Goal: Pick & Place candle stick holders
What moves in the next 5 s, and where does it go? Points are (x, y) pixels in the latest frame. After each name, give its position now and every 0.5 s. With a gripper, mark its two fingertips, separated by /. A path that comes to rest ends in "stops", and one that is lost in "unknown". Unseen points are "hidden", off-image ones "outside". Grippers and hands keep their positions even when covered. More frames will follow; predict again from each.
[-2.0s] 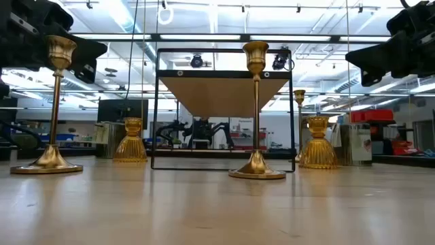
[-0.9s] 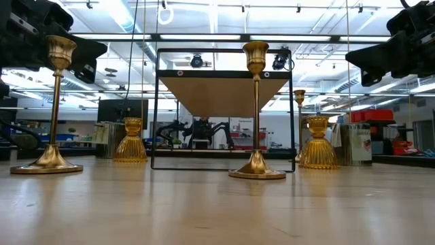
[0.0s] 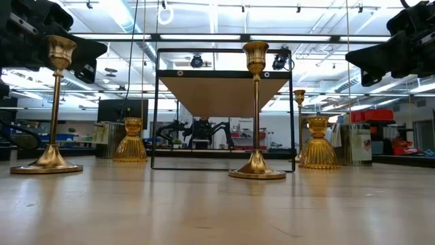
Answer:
robot's left gripper: (104, 48)/(103, 47) (104, 48)/(103, 47) (104, 48)/(103, 47) (107, 33)/(107, 33) (103, 6)/(103, 5) outside outside outside outside outside outside

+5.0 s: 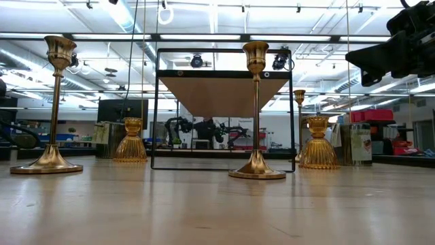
robot's left gripper: outside outside (147, 15)/(147, 15) (146, 17)/(146, 17) (146, 26)/(148, 22) (146, 44)/(154, 38) (143, 63)/(156, 55) (143, 66)/(156, 60) (142, 67)/(155, 61) (130, 75)/(146, 69) (120, 82)/(138, 77)

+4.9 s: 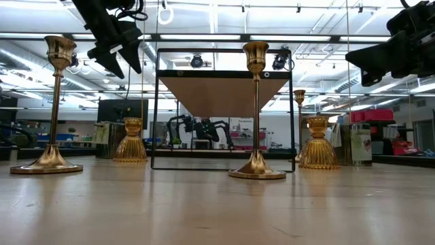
silver ribbed candle holder with tag: (111, 140) (111, 140) (111, 140) (111, 140) (111, 140) (111, 140) (111, 140) (111, 140) (111, 140) (112, 133) (113, 125)
robot's left gripper: (124, 78)/(140, 73) (113, 100)/(132, 98) (105, 113)/(124, 114) (104, 122)/(123, 122) (104, 123)/(123, 124) (107, 123)/(127, 123) (103, 129)/(122, 130) (103, 133)/(123, 135) (105, 133)/(123, 135) (105, 133)/(123, 135) (99, 132)/(117, 134)

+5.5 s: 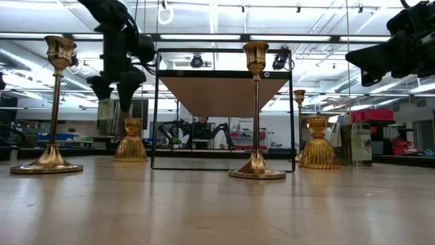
silver ribbed candle holder with tag: (114, 118) (127, 99) (137, 87) (144, 76) (151, 65) (159, 63) (186, 50) (204, 50) (216, 54) (220, 65) (219, 72)
robot's left gripper: (108, 111)/(125, 111) (120, 94)/(137, 92) (129, 83)/(145, 80) (141, 66)/(154, 60) (147, 61)/(160, 54) (155, 60)/(167, 50) (179, 51)/(190, 40) (194, 52)/(203, 40) (208, 57)/(218, 45) (214, 73)/(225, 61) (214, 76)/(223, 67)

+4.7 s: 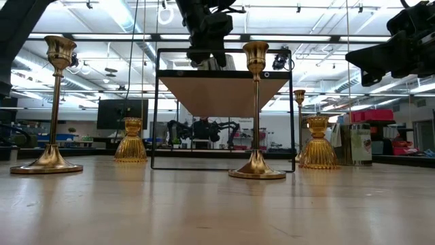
robot's left gripper: (214, 76)/(224, 66) (214, 76)/(223, 67) (214, 76)/(223, 67) (214, 76)/(223, 67) (213, 67)/(222, 57) (212, 71)/(221, 62) (214, 74)/(223, 65) (212, 78)/(221, 70) (213, 78)/(223, 70) (215, 77)/(225, 69) (211, 71)/(221, 62)

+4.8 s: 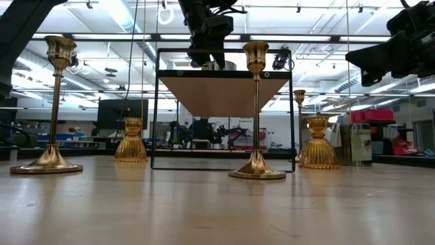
silver ribbed candle holder with tag: (220, 79) (220, 79) (220, 79) (220, 79) (220, 79) (220, 79) (220, 79) (220, 79) (228, 79) (235, 80) (238, 80)
robot's left gripper: (213, 75)/(223, 67) (202, 68)/(212, 60) (194, 71)/(202, 65) (192, 72)/(197, 69) (189, 72)/(190, 71) (184, 73)/(184, 73) (179, 84)/(179, 84) (197, 80)/(197, 80) (213, 74)/(213, 74) (216, 74)/(216, 74) (224, 69)/(224, 69)

